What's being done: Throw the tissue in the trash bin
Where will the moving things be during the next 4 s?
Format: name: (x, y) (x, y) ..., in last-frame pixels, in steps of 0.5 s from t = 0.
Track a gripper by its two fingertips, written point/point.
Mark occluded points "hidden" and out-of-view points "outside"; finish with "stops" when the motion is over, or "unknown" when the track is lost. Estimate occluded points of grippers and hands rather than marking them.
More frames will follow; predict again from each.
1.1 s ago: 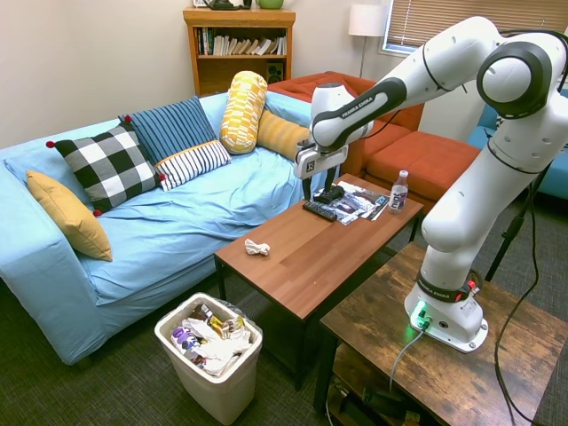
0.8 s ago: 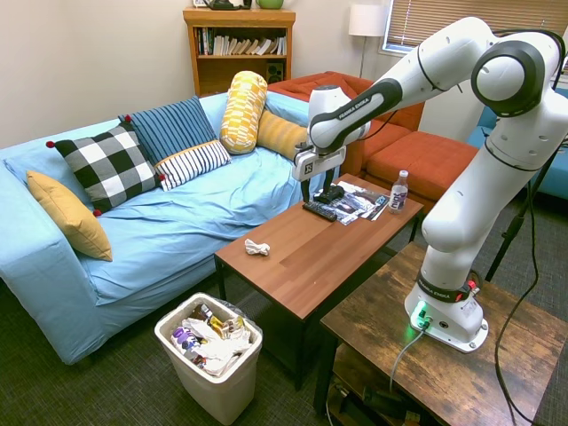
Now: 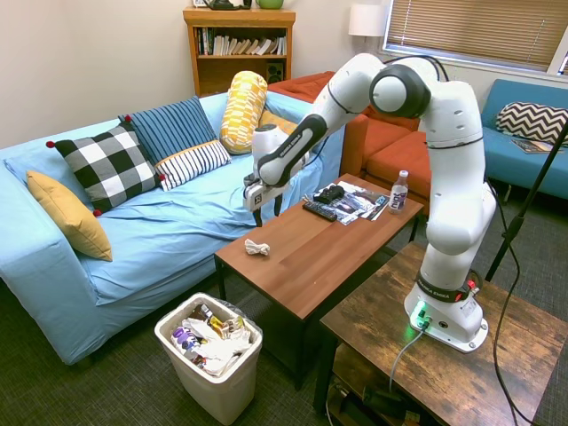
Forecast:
crumpled white tissue: (257, 248) (257, 248) (257, 248) (257, 248) (262, 247) (256, 238) (238, 246) (219, 279) (214, 296)
robot gripper: (259, 226)/(276, 216) (255, 245)/(271, 233) (253, 254)/(267, 242) (254, 252)/(264, 245) (259, 249)/(263, 245) (251, 238)/(254, 236) (232, 247)/(234, 244) (213, 281)/(220, 276) (208, 298)/(221, 290)

